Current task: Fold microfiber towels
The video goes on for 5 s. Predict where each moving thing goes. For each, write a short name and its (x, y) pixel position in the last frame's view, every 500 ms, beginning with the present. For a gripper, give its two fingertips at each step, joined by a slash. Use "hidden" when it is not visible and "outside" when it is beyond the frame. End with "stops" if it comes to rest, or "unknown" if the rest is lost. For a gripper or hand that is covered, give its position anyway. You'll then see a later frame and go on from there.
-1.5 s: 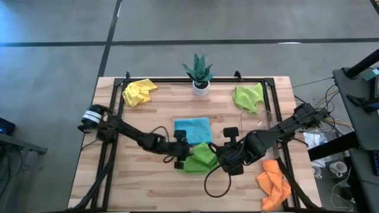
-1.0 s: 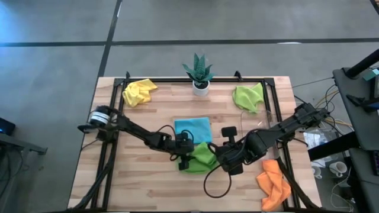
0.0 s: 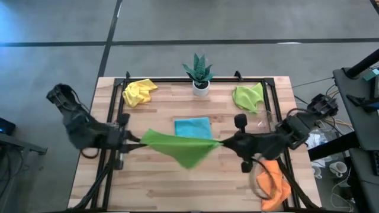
green microfiber towel: (184, 147) (187, 148) (189, 149) (187, 140) (188, 144) (190, 164) (187, 169) (187, 157) stops
robot's left gripper: (149, 142)/(149, 142) (153, 144)/(153, 144) (158, 131)/(158, 131) (163, 122)/(163, 122) (172, 129)/(172, 129) (160, 162)/(160, 162) (168, 134)/(168, 134) (166, 133)/(166, 133) (168, 141)/(168, 141) (167, 151)/(167, 151) (167, 152)/(167, 152)
robot's right gripper: (219, 143)/(219, 143) (209, 141)/(209, 141) (217, 132)/(217, 132) (211, 110)/(211, 110) (211, 128)/(211, 128) (229, 160)/(229, 160) (212, 132)/(212, 132) (215, 140)/(215, 140) (218, 149)/(218, 149) (214, 159)/(214, 159) (220, 155)/(220, 155)

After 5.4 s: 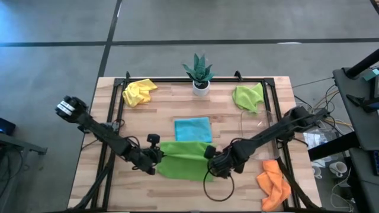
robot's right gripper: (218, 162)/(218, 162) (215, 171)/(211, 169) (213, 175)/(209, 168) (213, 175)/(210, 169) (215, 175)/(212, 169) (219, 167)/(219, 160) (221, 169)/(223, 161) (217, 167)/(221, 160) (204, 181)/(204, 171) (207, 172)/(209, 164) (212, 168)/(212, 166)

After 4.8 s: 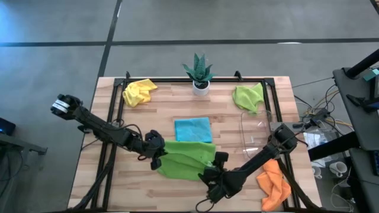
green microfiber towel: (187, 161) (186, 161) (186, 161) (186, 162) (186, 161) (186, 161) (185, 157) (183, 147) (181, 136) (180, 132) (180, 138)
robot's left gripper: (167, 153)/(167, 153) (166, 155)/(166, 155) (163, 165)/(163, 165) (162, 167)/(162, 169) (162, 167)/(162, 171) (164, 166)/(164, 167) (162, 129)/(162, 129) (155, 108)/(155, 108) (151, 99)/(151, 99) (153, 95)/(153, 95) (156, 111)/(156, 111)
robot's right gripper: (211, 168)/(212, 163) (212, 169)/(212, 169) (210, 174)/(210, 174) (208, 180)/(208, 178) (212, 181)/(212, 175) (212, 175)/(212, 175) (209, 140)/(209, 140) (208, 121)/(208, 121) (209, 107)/(209, 107) (211, 107)/(211, 107) (214, 124)/(214, 124)

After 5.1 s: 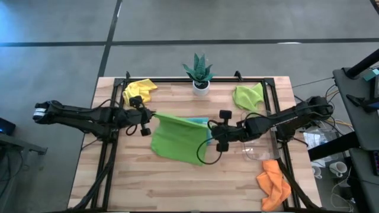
green microfiber towel: (180, 139) (179, 142) (178, 143) (178, 144) (178, 144) (178, 144) (178, 144) (178, 145) (177, 146) (178, 148) (179, 151)
robot's left gripper: (155, 112)/(155, 112) (153, 127)/(153, 127) (154, 138)/(154, 138) (152, 145)/(152, 145) (151, 145)/(151, 145) (151, 145)/(151, 145) (151, 145)/(151, 145) (150, 146)/(150, 146) (145, 144)/(145, 148) (149, 144)/(149, 149) (164, 141)/(164, 147)
robot's right gripper: (212, 128)/(212, 128) (207, 148)/(207, 148) (203, 154)/(203, 154) (203, 155)/(203, 155) (202, 161)/(201, 157) (201, 161)/(201, 160) (201, 163)/(201, 163) (201, 165)/(201, 165) (200, 158)/(199, 154) (194, 158)/(193, 154) (202, 165)/(201, 161)

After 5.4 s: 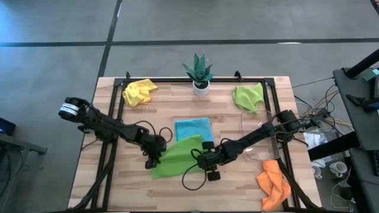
green microfiber towel: (179, 157) (184, 172) (185, 172) (187, 169) (189, 166) stops
robot's left gripper: (158, 158)/(158, 163) (160, 159)/(159, 165) (161, 145)/(161, 152) (159, 162)/(158, 169) (174, 184)/(173, 191) (175, 188)/(174, 195) (174, 188)/(173, 196) (174, 189)/(173, 196) (175, 188)/(173, 196) (174, 189)/(172, 196) (175, 188)/(175, 190)
robot's right gripper: (205, 168)/(204, 164) (206, 170)/(205, 167) (198, 167)/(197, 163) (206, 170)/(204, 166) (228, 167)/(226, 164) (224, 165)/(223, 162) (224, 166)/(222, 163) (222, 167)/(221, 165) (218, 164)/(218, 164) (213, 154)/(213, 154) (213, 154)/(213, 154)

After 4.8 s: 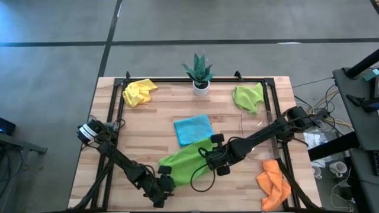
green microfiber towel: (190, 164) (189, 164) (189, 157) (189, 149) (189, 154) (189, 162) (186, 172) (188, 168) (189, 165) stops
robot's left gripper: (175, 186)/(174, 194) (173, 189)/(173, 189) (167, 163)/(167, 163) (160, 129)/(160, 129) (155, 122)/(155, 122) (155, 164)/(155, 164) (147, 162)/(147, 162) (156, 135)/(156, 135) (155, 141)/(155, 141) (164, 162)/(164, 162) (164, 174)/(164, 174)
robot's right gripper: (213, 154)/(213, 154) (212, 156)/(212, 156) (211, 144)/(211, 144) (208, 116)/(208, 116) (202, 104)/(202, 104) (211, 151)/(211, 151) (219, 145)/(219, 145) (214, 117)/(214, 117) (212, 130)/(212, 130) (218, 155)/(218, 155) (218, 164)/(218, 164)

